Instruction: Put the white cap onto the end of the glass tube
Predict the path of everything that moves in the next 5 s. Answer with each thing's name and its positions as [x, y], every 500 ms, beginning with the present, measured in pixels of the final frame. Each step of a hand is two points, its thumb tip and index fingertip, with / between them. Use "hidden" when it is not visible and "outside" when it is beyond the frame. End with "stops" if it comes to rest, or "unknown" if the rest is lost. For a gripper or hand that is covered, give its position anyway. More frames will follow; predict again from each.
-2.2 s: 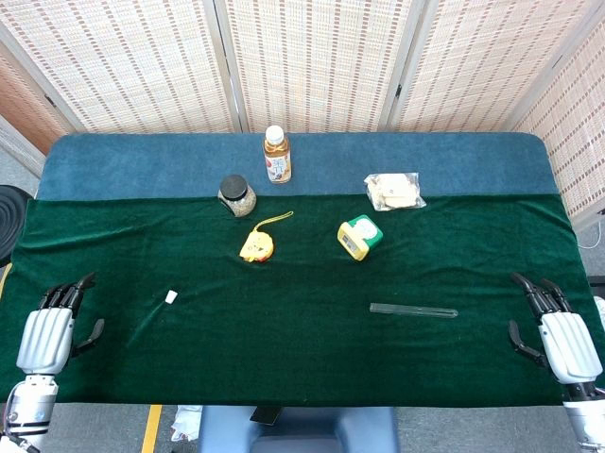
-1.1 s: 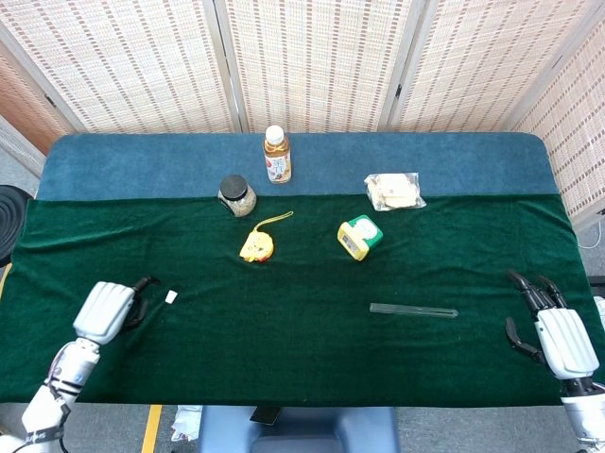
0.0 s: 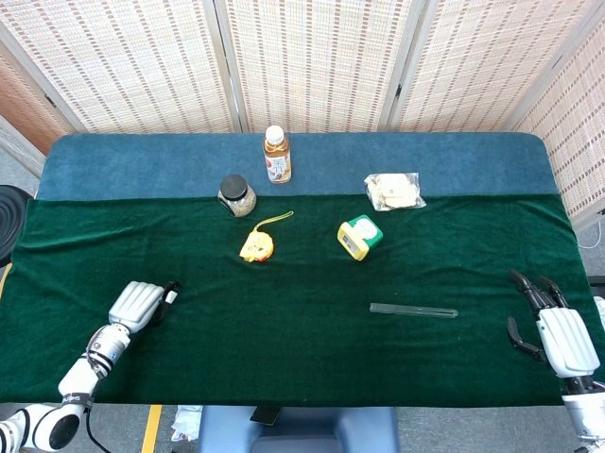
small white cap: [171, 296] [168, 300] [163, 305] [162, 306] [162, 306] [162, 306] [162, 306] [161, 305] [161, 303] [164, 307] [168, 314]
left robot hand: [167, 302]/[179, 288] [161, 305]/[173, 294] [153, 311]/[164, 299] [152, 314]/[161, 299] [161, 314]/[166, 295] [162, 312]/[166, 298] [163, 312]/[166, 299] [162, 312]/[166, 298] [161, 310]/[164, 295] [163, 312]/[166, 298] [166, 319]/[170, 306]
right robot hand: [510, 318]/[512, 271] [510, 318]/[511, 270] [509, 319]/[509, 272] [511, 319]/[512, 273] [511, 320]/[512, 273] [511, 320]/[512, 273] [512, 320]/[512, 274] [511, 320]/[511, 274] [493, 320]/[491, 272] [454, 320]/[450, 279] [426, 320]/[421, 294]

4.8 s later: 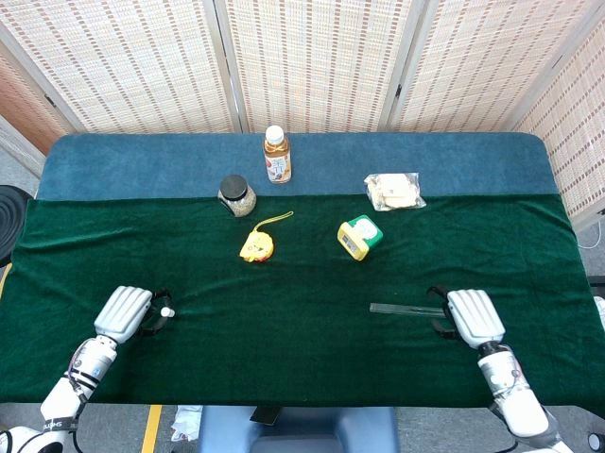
small white cap: [167, 312] [169, 315] [167, 316] [167, 317] [167, 316] [166, 300] [181, 283] [209, 290] [230, 294] [239, 296] [240, 296]
clear glass tube: [414, 310] [414, 310] [414, 310] [414, 310] [409, 309] [390, 304] [339, 300] [302, 294] [290, 292] [287, 291] [285, 291]
left robot hand: [165, 317]/[169, 305] [167, 321]/[170, 308] [166, 322]/[169, 309] [165, 323]/[168, 310] [165, 321]/[168, 307] [162, 305]/[164, 292] [177, 288]/[177, 275] [204, 295]/[205, 282] [225, 300]/[227, 288] [233, 303]/[235, 290] [234, 303]/[237, 290]
right robot hand: [434, 321]/[428, 292] [415, 319]/[411, 297] [410, 318]/[407, 301] [411, 317]/[407, 303] [406, 315]/[403, 301] [387, 309]/[385, 294] [337, 306]/[333, 292] [299, 300]/[296, 287] [287, 298]/[284, 286] [284, 297]/[280, 285] [282, 297]/[278, 285]

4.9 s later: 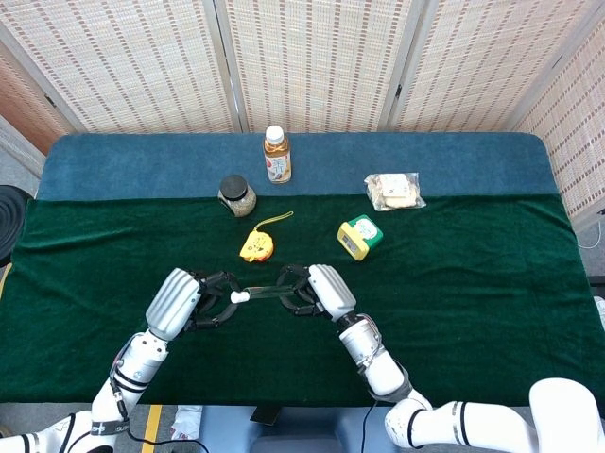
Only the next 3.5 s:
small white cap: [240, 296] [240, 296] [243, 297] [241, 295] [240, 294] [239, 295] [263, 297] [279, 305]
clear glass tube: [285, 291] [285, 291] [284, 292] [284, 293] [279, 295] [279, 295] [300, 293] [314, 296]
left robot hand: [234, 303]/[237, 290] [234, 303]/[237, 290] [237, 304]/[240, 290] [235, 301]/[237, 287] [236, 301]/[239, 287] [235, 303]/[239, 276] [215, 297]/[220, 247] [186, 293]/[187, 239]
right robot hand: [282, 297]/[278, 285] [281, 297]/[278, 285] [279, 299]/[276, 287] [279, 299]/[276, 287] [274, 301]/[271, 288] [275, 300]/[272, 288] [302, 299]/[300, 286] [320, 305]/[314, 281]

